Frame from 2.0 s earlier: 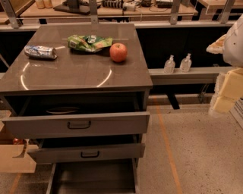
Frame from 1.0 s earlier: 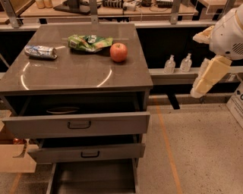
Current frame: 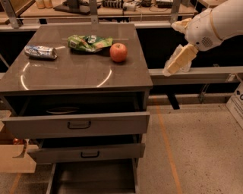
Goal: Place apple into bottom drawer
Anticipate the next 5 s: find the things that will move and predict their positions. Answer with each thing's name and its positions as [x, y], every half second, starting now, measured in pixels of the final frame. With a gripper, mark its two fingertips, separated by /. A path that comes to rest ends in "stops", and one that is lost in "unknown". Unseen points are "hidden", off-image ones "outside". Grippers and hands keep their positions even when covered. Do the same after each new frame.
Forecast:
robot gripper with cream fingers: [166, 73]/[172, 25] [163, 72]/[171, 25] [153, 66]/[165, 25] [144, 61]/[159, 26] [142, 61]/[158, 27] [136, 61]/[153, 29] [131, 61]/[148, 31] [125, 63]/[142, 37] [119, 64]/[135, 41] [111, 58]/[120, 42] [110, 53]/[116, 39]

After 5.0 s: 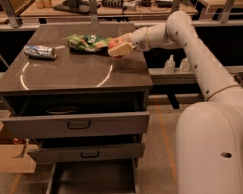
red apple: [117, 48] [112, 40] [106, 33] [93, 20] [79, 30] [72, 61] [73, 110] [69, 115] [66, 128] [67, 148] [68, 165]
robot gripper with cream fingers: [110, 53]/[116, 39] [106, 45]/[111, 30] [97, 37]/[105, 21] [81, 22]/[91, 7] [64, 32]/[78, 17] [55, 64]/[72, 49] [57, 116]/[72, 97] [53, 122]/[69, 102] [50, 135]/[67, 115] [51, 157]/[67, 135] [54, 175]/[69, 152]

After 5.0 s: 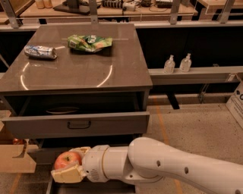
red apple: [68, 165] [71, 169] [74, 173] [80, 178] [92, 182] [103, 183] [104, 185] [108, 181] [112, 177] [115, 172] [114, 171]
robot gripper with cream fingers: [54, 175]/[69, 152] [57, 179]/[73, 157] [60, 184]/[76, 162] [67, 188]/[83, 166] [80, 191]/[95, 171] [92, 192]/[106, 174] [93, 192]/[107, 175] [98, 190]/[112, 172] [103, 185]/[115, 168] [106, 180]/[117, 164] [106, 179]/[115, 163]

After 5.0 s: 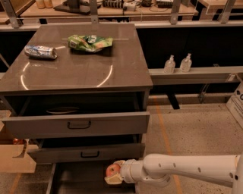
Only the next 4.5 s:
red apple: [114, 171] [112, 176] [112, 177] [111, 175] [110, 174] [108, 174] [107, 173] [108, 174] [110, 172] [114, 166]
robot gripper with cream fingers: [106, 179]/[115, 163] [105, 184]/[114, 168] [105, 185]/[115, 169] [104, 182]/[114, 167] [103, 181]/[113, 166] [101, 180]/[112, 165] [100, 180]/[110, 164] [97, 187]/[115, 161] [98, 191]/[118, 161] [104, 192]/[122, 168]

